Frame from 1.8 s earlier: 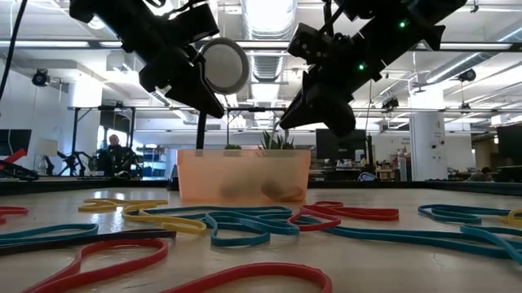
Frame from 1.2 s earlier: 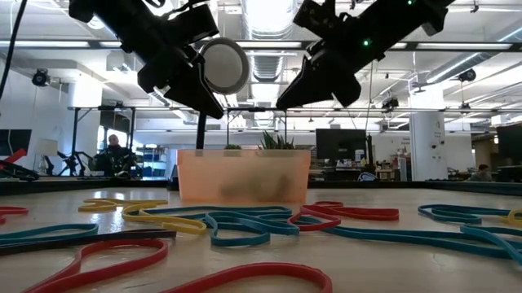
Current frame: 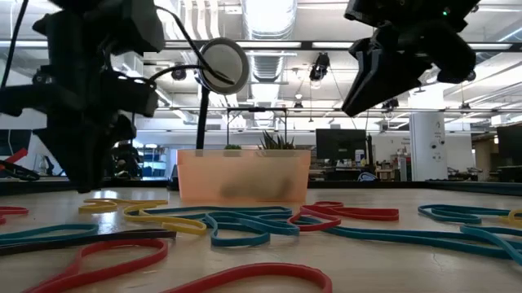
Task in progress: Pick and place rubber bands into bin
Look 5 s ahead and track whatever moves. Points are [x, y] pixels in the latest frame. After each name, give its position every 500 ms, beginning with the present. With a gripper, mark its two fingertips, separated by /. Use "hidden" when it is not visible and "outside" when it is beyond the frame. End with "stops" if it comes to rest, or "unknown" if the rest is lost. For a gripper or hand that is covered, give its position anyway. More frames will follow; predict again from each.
yellow rubber band: [117, 204] [117, 204] [117, 204] [119, 200] [117, 193] [118, 161] [171, 125] [200, 111] [212, 119] [223, 130] [226, 173]
robot's left gripper: [92, 189]/[84, 190] [110, 190]/[104, 192] [100, 208]/[94, 211] [92, 213]/[91, 213] [112, 174]/[112, 174] [150, 127]/[150, 127] [189, 79]/[189, 79] [220, 66]/[220, 66] [221, 78]/[221, 78] [226, 84]/[226, 88] [226, 84]/[227, 90]
robot's right gripper: [347, 114]/[344, 113] [350, 113]/[347, 112] [350, 113]/[347, 112] [350, 113]/[347, 112] [349, 113]/[347, 112] [350, 114]/[348, 113] [350, 115]/[348, 114] [353, 119]/[351, 118] [357, 126]/[355, 125] stops

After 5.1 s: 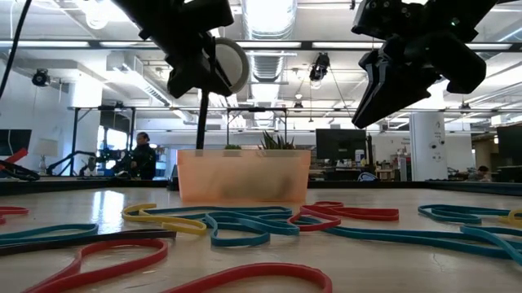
teal rubber band: [462, 213] [462, 213] [463, 213] [464, 213] [451, 206] [380, 160] [323, 111] [281, 122] [267, 150] [266, 177] [267, 189]
robot's left gripper: [227, 85]/[227, 92] [226, 80]/[225, 85] [213, 85]/[212, 91] [206, 91]/[204, 97] [206, 92]/[204, 97] [199, 95]/[197, 100] [174, 112]/[172, 117] [144, 132]/[141, 138] [139, 131]/[136, 136] [136, 133]/[132, 138] [51, 164]/[34, 163]
robot's right gripper: [357, 126]/[355, 125] [453, 155]/[447, 156] [437, 171]/[430, 170] [443, 215]/[437, 213] [445, 215]/[444, 215] [354, 141]/[354, 141] [313, 95]/[313, 95] [276, 100]/[276, 100] [265, 133]/[265, 133] [264, 139]/[265, 135] [268, 111]/[267, 105]

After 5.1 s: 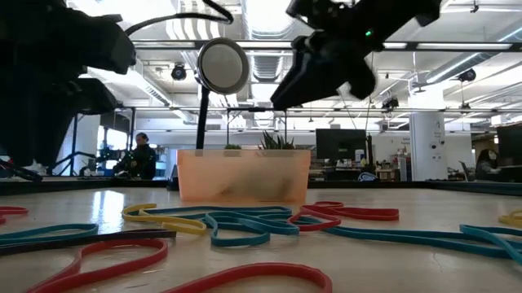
red rubber band: [7, 214] [7, 214] [7, 214] [6, 214] [10, 209] [46, 195] [110, 150] [176, 117] [204, 127] [215, 151] [226, 174]
robot's left gripper: [41, 164]/[23, 163] outside outside outside outside [59, 197]/[59, 197] [136, 121]/[136, 121] [184, 79]/[184, 79] [220, 108]/[220, 108] [221, 122]/[221, 122] [228, 117]/[228, 119]
robot's right gripper: [275, 108]/[273, 103] [311, 114]/[304, 111] [316, 122]/[310, 119] [316, 124]/[311, 121] [315, 123]/[311, 121] [314, 122]/[310, 120] [314, 122]/[310, 120] [314, 122]/[311, 120] [316, 124]/[312, 122] [320, 129]/[317, 128] [320, 129]/[317, 128]

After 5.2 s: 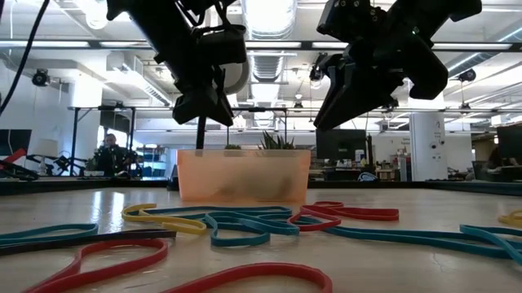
red rubber band: [334, 216] [334, 216] [334, 216] [334, 216] [334, 216] [333, 218] [308, 188] [284, 112] [271, 110] [271, 153] [270, 166]
robot's left gripper: [228, 116]/[228, 121] [225, 92]/[223, 96] [183, 70]/[174, 68] [160, 99]/[151, 98] [161, 98]/[152, 97] [158, 104]/[149, 103] [157, 107]/[148, 106] [158, 107]/[149, 106] [161, 104]/[153, 103] stops
robot's right gripper: [320, 129]/[317, 128] [347, 140]/[341, 140] [310, 114]/[302, 117] [315, 187]/[308, 186] [308, 199]/[302, 197] [307, 228]/[301, 225] [297, 170]/[297, 170] [278, 65]/[278, 65] [263, 100]/[263, 99] [264, 125]/[264, 123] [263, 126]/[264, 124]

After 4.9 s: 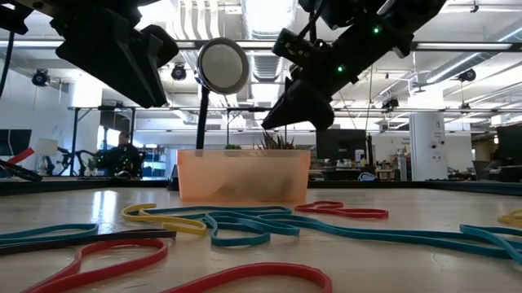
red rubber band: [271, 161] [266, 187] stops
yellow rubber band: [163, 220] [163, 220] [163, 220] [163, 220] [163, 220] [175, 203] [204, 150] [224, 126] [230, 149] [230, 155] [231, 158]
robot's left gripper: [162, 104]/[153, 103] [157, 119]/[148, 120] [145, 180]/[133, 184] [139, 211]/[127, 214] [131, 215]/[130, 215] [169, 178]/[169, 178] [212, 93]/[212, 93] [218, 88]/[218, 88] [227, 131]/[227, 131] [229, 137]/[229, 137] [230, 138]/[230, 138]
robot's right gripper: [264, 127]/[264, 124] [269, 105]/[269, 104] [297, 34]/[293, 37] [310, 20]/[305, 24] [322, 42]/[317, 46] [324, 47]/[320, 50] [325, 53]/[321, 55] [326, 55]/[322, 58] [331, 65]/[327, 68] [333, 69]/[329, 71] [333, 69]/[329, 72]

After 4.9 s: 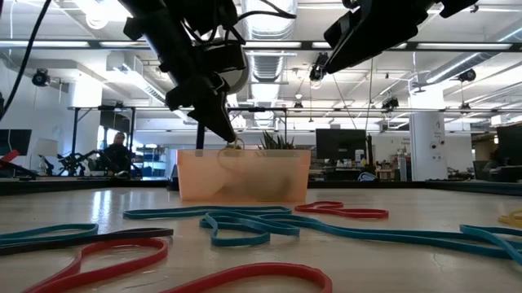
yellow rubber band: [231, 158] [232, 159] [230, 174] [231, 180] stops
robot's left gripper: [230, 138]/[230, 138] [230, 139]/[230, 139] [231, 141]/[230, 141] [211, 139]/[209, 140] [167, 98]/[161, 94] [162, 110]/[156, 108] [162, 125]/[156, 124] [162, 125]/[156, 124] [162, 125]/[156, 124] [165, 123]/[159, 122] [167, 122]/[160, 121]
robot's right gripper: [333, 68]/[328, 71] [335, 74]/[331, 76] [337, 78]/[333, 81] [345, 99]/[341, 101] [390, 184]/[386, 183] [512, 172]/[504, 173] outside outside outside outside outside

